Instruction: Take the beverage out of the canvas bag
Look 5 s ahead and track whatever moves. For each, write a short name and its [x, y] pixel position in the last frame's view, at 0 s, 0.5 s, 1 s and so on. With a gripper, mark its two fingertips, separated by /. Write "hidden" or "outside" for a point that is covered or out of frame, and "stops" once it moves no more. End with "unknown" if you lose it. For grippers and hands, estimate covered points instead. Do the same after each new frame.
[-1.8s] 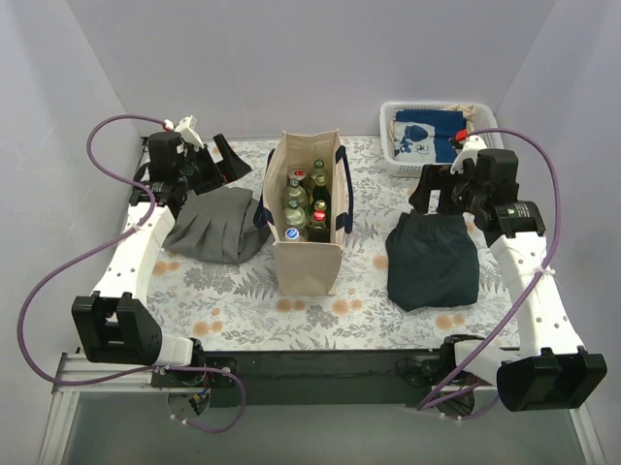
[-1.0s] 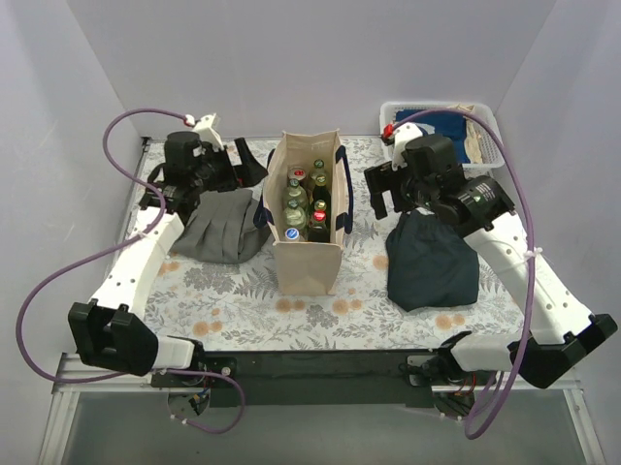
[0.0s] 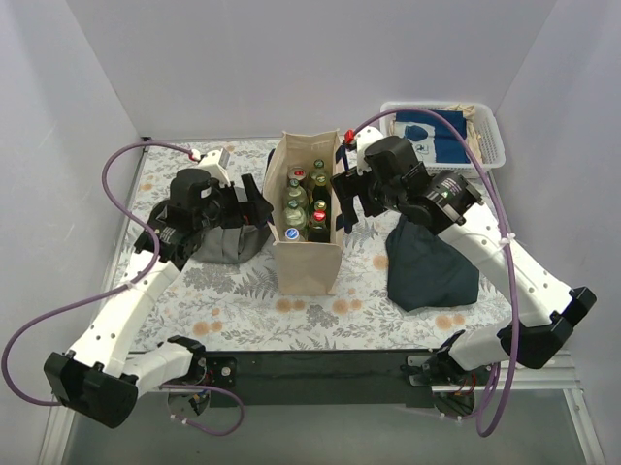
robot's left gripper: [241, 209]/[273, 206] [246, 215]/[277, 209] [260, 229]/[296, 227] [263, 237]/[297, 235] [266, 249]/[296, 251] [267, 251]/[295, 254] [267, 251]/[295, 254] [265, 250]/[295, 253] stops
robot's right gripper: [343, 208]/[376, 190] [341, 206]/[374, 188] [339, 207]/[372, 188] [329, 214]/[360, 195] [315, 217]/[343, 197] [307, 225]/[332, 205] [309, 223]/[328, 207] [309, 225]/[320, 215] [303, 222]/[328, 202] [304, 226]/[327, 207] [304, 228]/[327, 208]

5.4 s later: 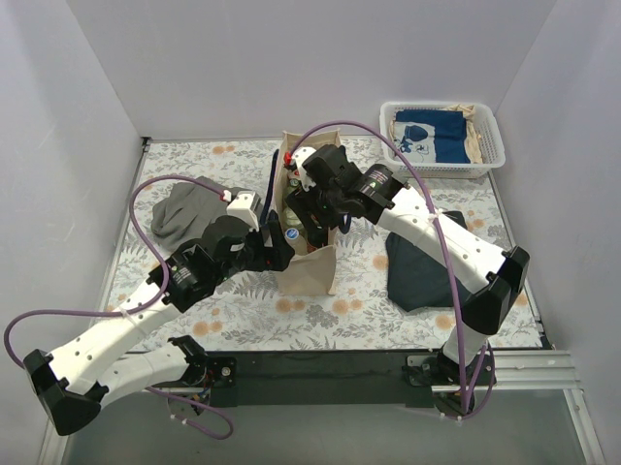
robot's right gripper: [306, 227]/[328, 209] [308, 228]/[322, 216] [311, 226]/[319, 219] [312, 226]/[320, 219] [312, 217]/[320, 210] [313, 209]/[324, 201] [329, 169]/[329, 169] [308, 205]/[324, 192] [308, 231]/[324, 217] [307, 229]/[324, 216] [308, 223]/[320, 214]

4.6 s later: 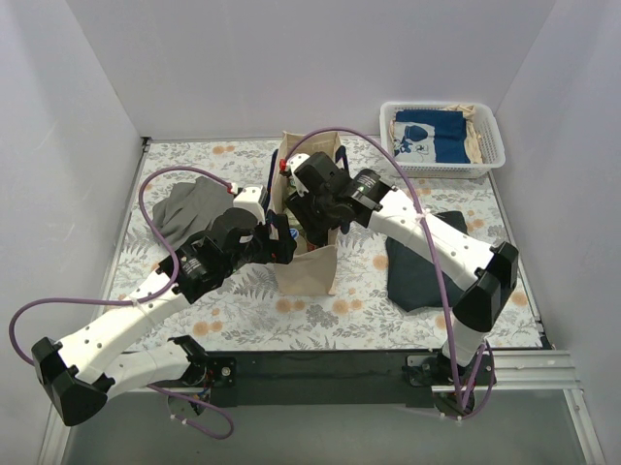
cola bottle with red cap: [316, 234] [316, 234] [316, 234] [316, 234] [317, 230] [318, 224] [320, 220] [322, 216] [323, 210] [324, 202] [326, 192]
robot's right gripper: [307, 229]/[323, 215] [309, 222]/[320, 214] [311, 221]/[319, 215] [312, 221]/[320, 215] [310, 214]/[319, 208] [313, 205]/[322, 198] [316, 200]/[325, 194] [318, 190]/[327, 183] [316, 182]/[326, 176] [315, 170]/[324, 163] [316, 155]/[327, 148]

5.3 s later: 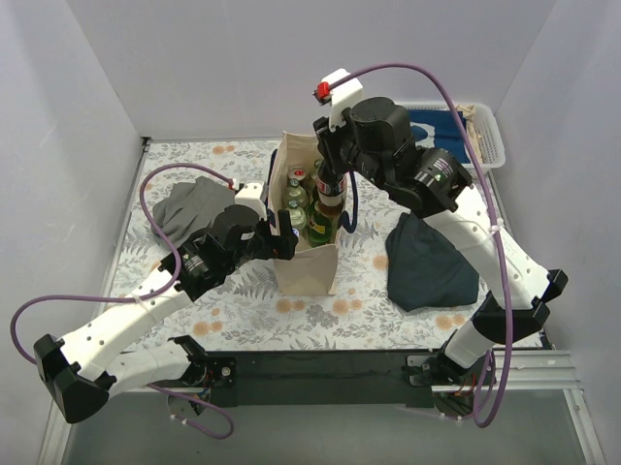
cola bottle with red cap: [331, 184] [336, 173] [344, 161] [368, 155] [406, 163] [391, 181] [375, 183] [365, 186] stops
robot's right gripper: [321, 144]/[332, 137] [323, 128]/[335, 121] [331, 108]/[343, 102] [362, 94]/[375, 89] [410, 116]/[422, 115] [392, 148]/[402, 147] [375, 148]/[385, 147] [359, 153]/[368, 150] [359, 153]/[369, 150] [356, 142]/[379, 136] [352, 114]/[377, 105]

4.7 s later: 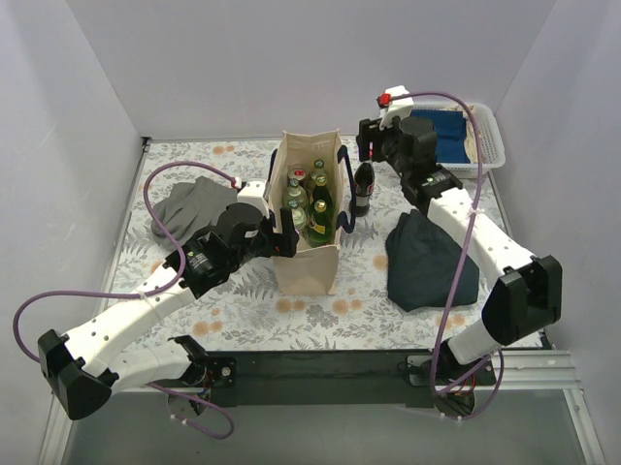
robot's left gripper: [263, 232]/[298, 235] [263, 232]/[299, 236] [265, 230]/[301, 233] [265, 229]/[301, 232] [264, 228]/[300, 231] [260, 210]/[296, 213] [271, 207]/[278, 207] [259, 208]/[294, 209] [258, 208]/[294, 209] [262, 213]/[294, 214] [266, 233]/[293, 235]
robot's right gripper: [357, 137]/[382, 130] [351, 117]/[356, 114] [337, 158]/[341, 158] [333, 179]/[336, 179] [343, 163]/[347, 164] [370, 155]/[375, 154] [392, 158]/[392, 158] [376, 162]/[399, 162] [359, 167]/[387, 163] [358, 175]/[366, 173] [316, 209]/[338, 194]

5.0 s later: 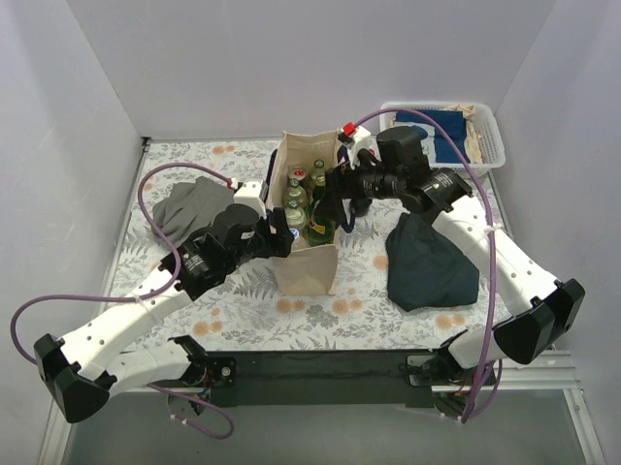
robot's left gripper: [266, 233]/[293, 235] [274, 241]/[296, 246] [271, 239]/[289, 243] [279, 248]/[290, 251] [279, 253]/[290, 256] stops
robot's right gripper: [315, 210]/[337, 195] [305, 225]/[326, 208] [300, 231]/[322, 212] [296, 235]/[319, 214] [293, 237]/[318, 215] [287, 239]/[310, 218] [284, 241]/[301, 224] [285, 244]/[295, 234] [287, 242]/[295, 234] [290, 242]/[297, 234] [284, 229]/[292, 221]

